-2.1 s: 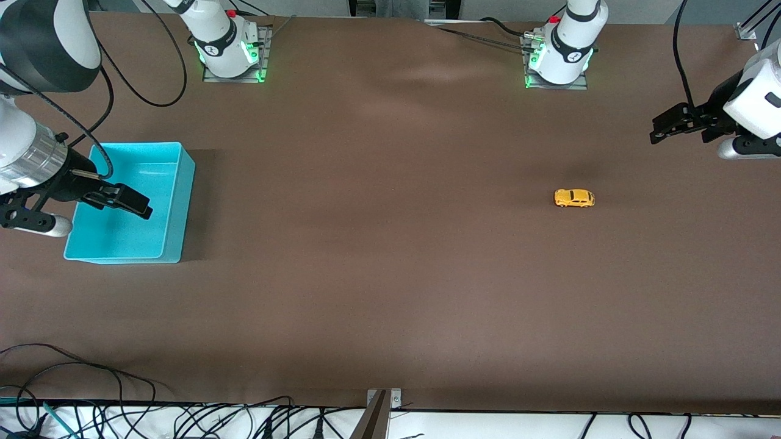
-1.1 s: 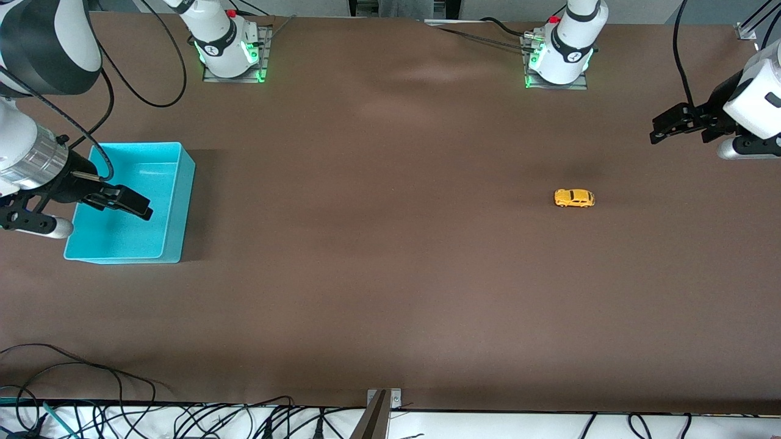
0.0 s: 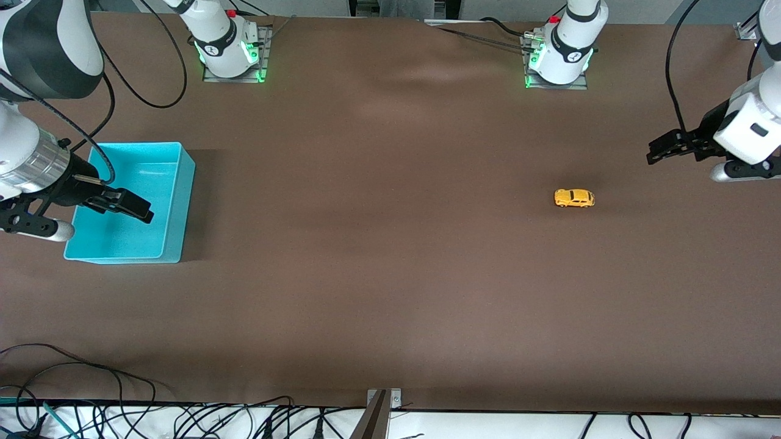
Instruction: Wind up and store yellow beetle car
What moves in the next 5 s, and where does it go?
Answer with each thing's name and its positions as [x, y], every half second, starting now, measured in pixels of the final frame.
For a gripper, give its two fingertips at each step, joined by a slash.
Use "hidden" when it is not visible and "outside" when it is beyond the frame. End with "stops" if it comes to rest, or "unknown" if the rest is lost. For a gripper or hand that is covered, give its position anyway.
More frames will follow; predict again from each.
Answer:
robot's left gripper: [650, 159]/[693, 156] [623, 187]/[662, 184] [605, 196]/[640, 193] [590, 197]/[622, 195] [581, 189]/[613, 190] [579, 178]/[609, 193] [582, 172]/[602, 197] [583, 179]/[593, 208] [575, 182]/[579, 211] [573, 186]/[575, 212] [572, 193]/[573, 209]

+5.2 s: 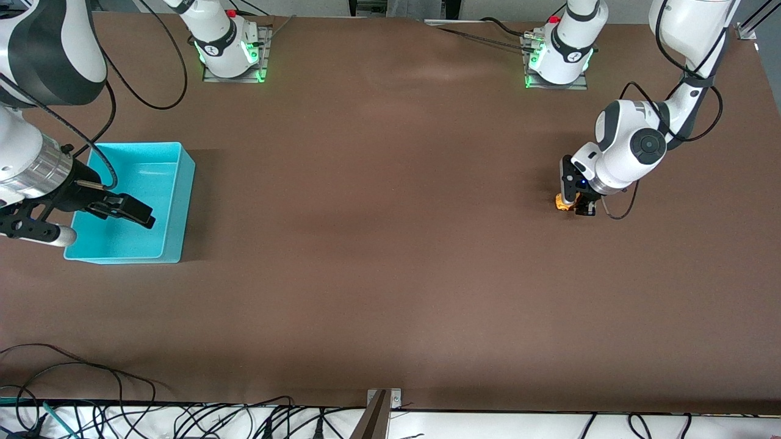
yellow beetle toy car: [575, 201] [577, 202] [589, 202] [611, 202] [622, 202] [625, 202] [609, 202] [535, 202] [412, 206] [290, 209] [227, 212]
robot's left gripper: [572, 194]/[573, 209] [573, 195]/[573, 209] [586, 195]/[587, 209] [609, 195]/[610, 209] [622, 195]/[624, 209] [622, 195]/[624, 209] [618, 188]/[622, 215] [619, 189]/[623, 217] [621, 193]/[625, 221] [635, 197]/[641, 226] [665, 183]/[675, 214]
robot's right gripper: [109, 215]/[150, 223] [109, 215]/[150, 223] [109, 215]/[150, 223] [109, 216]/[150, 224] [110, 216]/[150, 225] [109, 216]/[150, 225] [109, 216]/[150, 225] [109, 216]/[150, 225] [109, 216]/[150, 225] [116, 215]/[157, 221] [151, 216]/[191, 205]

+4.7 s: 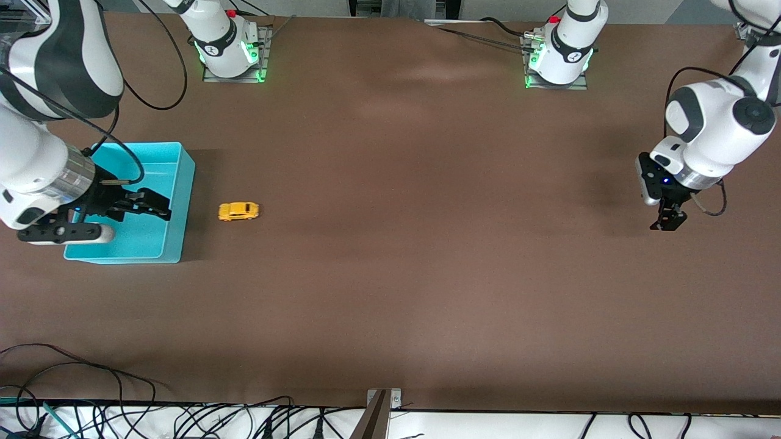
yellow beetle toy car: [239, 211] [218, 213] [210, 213] [210, 213] [210, 213] [210, 213] [210, 213] [206, 211] [175, 202] [121, 193] [129, 196]
robot's left gripper: [647, 198]/[655, 227] [688, 175]/[702, 209] [712, 147]/[744, 184] [706, 116]/[755, 144] [667, 120]/[720, 130] [667, 124]/[720, 131] [666, 125]/[719, 130] [660, 126]/[709, 128] [659, 127]/[707, 127] [657, 126]/[705, 127] [647, 119]/[693, 119]
robot's right gripper: [126, 217]/[168, 215] [169, 216]/[205, 199] [187, 227]/[214, 200] [196, 221]/[210, 189] [201, 219]/[210, 188] [206, 219]/[211, 189] [204, 224]/[208, 197] [203, 221]/[205, 207] [172, 205]/[177, 189] [104, 201]/[114, 186] [131, 203]/[140, 190]

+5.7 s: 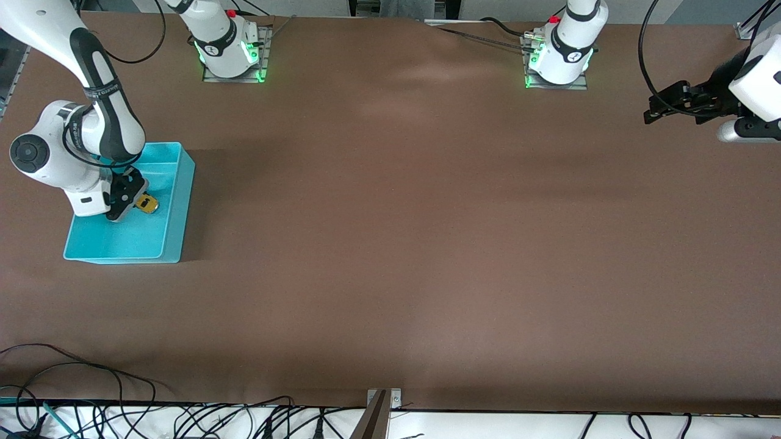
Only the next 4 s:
yellow beetle toy car: [140, 200] [141, 191] [141, 185] stops
robot's right gripper: [133, 204]/[142, 192] [133, 193]/[142, 180] [133, 188]/[141, 176] [134, 188]/[143, 176] [129, 196]/[145, 176] [93, 206]/[116, 182] [75, 213]/[113, 194] [79, 200]/[124, 196] [82, 178]/[127, 180]

